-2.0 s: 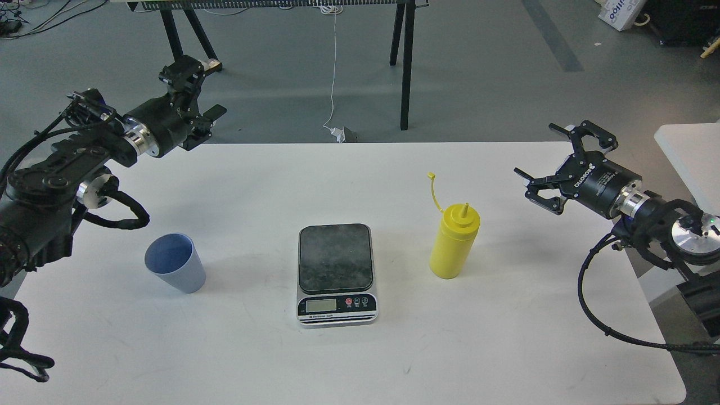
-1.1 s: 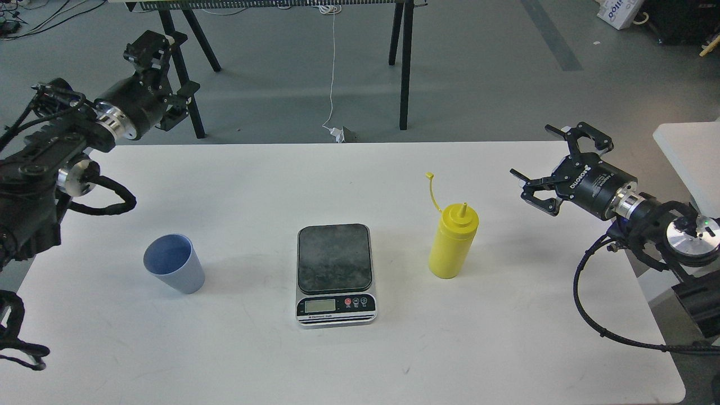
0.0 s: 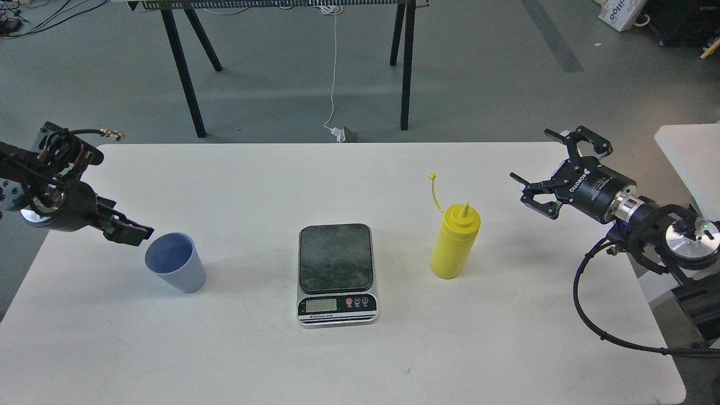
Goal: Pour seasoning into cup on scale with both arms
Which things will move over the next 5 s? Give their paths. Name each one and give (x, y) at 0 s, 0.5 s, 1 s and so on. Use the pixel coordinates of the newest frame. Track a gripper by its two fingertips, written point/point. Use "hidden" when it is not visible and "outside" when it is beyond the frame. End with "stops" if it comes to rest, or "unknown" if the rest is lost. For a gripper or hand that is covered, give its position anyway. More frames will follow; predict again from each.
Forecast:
blue plastic cup: (175, 263) (175, 263) (175, 263) (175, 263) (168, 264) (231, 240) (332, 222) (315, 233) (327, 230) stops
robot's left gripper: (147, 236)/(112, 210) (164, 250)/(131, 226) (181, 265)/(150, 243) (163, 268)/(152, 261) (156, 262)/(156, 262) (214, 167)/(214, 167) (323, 217)/(323, 216) (306, 227)/(303, 224) (319, 229)/(305, 215) (317, 185)/(286, 167) (194, 26)/(180, 62)
robot's right gripper: (546, 132)/(514, 171) (544, 134)/(513, 173) (547, 135)/(516, 174) (547, 137)/(516, 176) (548, 139)/(517, 178) (549, 141)/(517, 179) (553, 139)/(521, 178) (551, 141)/(519, 179) (552, 143)/(521, 182) (549, 147)/(518, 186) (540, 140)/(510, 180)

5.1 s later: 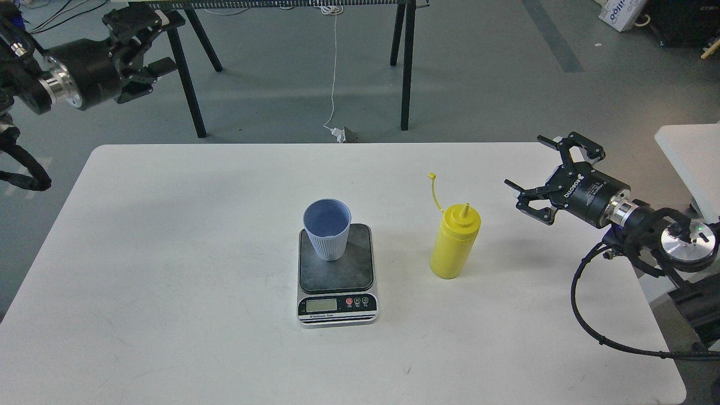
yellow squeeze bottle: (454, 241) (454, 241) (454, 241) (454, 241) (454, 241) (454, 241) (454, 241) (454, 241) (447, 233) (431, 197) (403, 107)
robot's left gripper: (178, 29)/(173, 71) (164, 60)/(169, 104) (173, 83)/(176, 125) (180, 97)/(182, 138) (178, 105)/(179, 145) (177, 118)/(178, 158) (176, 124)/(177, 163) (181, 133)/(182, 172) stops
robot's right gripper: (539, 138)/(508, 178) (535, 132)/(505, 172) (659, 66)/(606, 97) (643, 196)/(600, 214) (592, 246)/(554, 264) (540, 262)/(505, 282) (495, 253)/(462, 273) (469, 244)/(437, 265) (445, 238)/(433, 246) (460, 156)/(452, 164) (419, 59)/(420, 71)

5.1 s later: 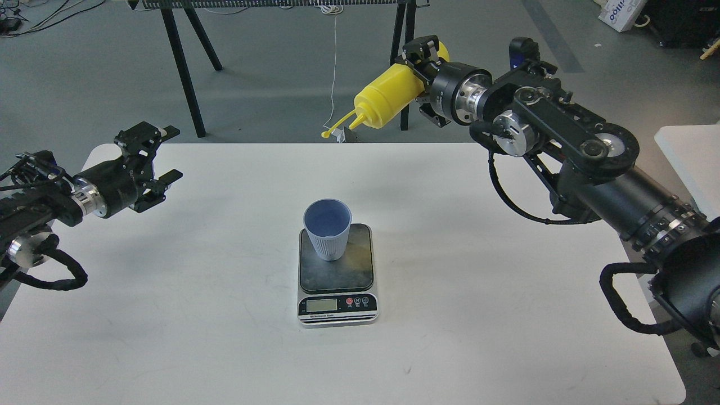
yellow squeeze bottle: (397, 87) (363, 108) (352, 126) (348, 133) (373, 76) (434, 33) (500, 131) (469, 208) (470, 224) (462, 229) (458, 234)
robot's left gripper: (178, 135)/(180, 174) (179, 132)/(182, 172) (179, 137)/(181, 176) (176, 137)/(180, 176) (177, 138)/(181, 177) (183, 139)/(186, 178) (192, 141)/(194, 179) (199, 145)/(201, 183) stops
robot's right gripper: (401, 63)/(404, 74) (353, 91)/(362, 98) (337, 114)/(346, 119) (338, 115)/(347, 120) (347, 72)/(356, 78) outside (493, 137)/(483, 145) (464, 204)/(454, 210) (477, 217)/(449, 233) (478, 215)/(444, 237) (472, 228)/(438, 251)

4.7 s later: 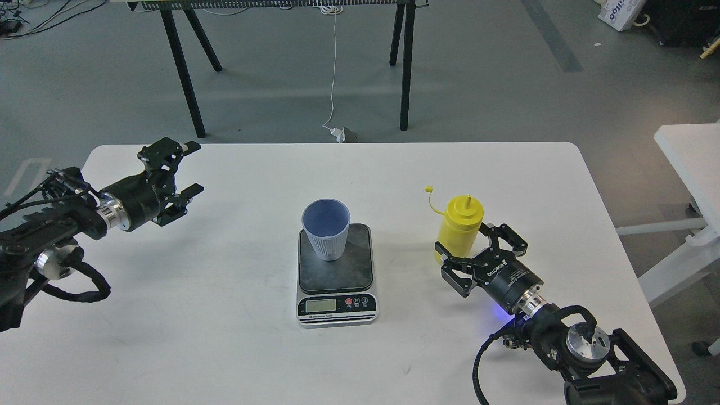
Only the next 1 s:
robot's right gripper: (474, 219)/(440, 242) (479, 236)/(444, 260) (554, 243)/(514, 276)

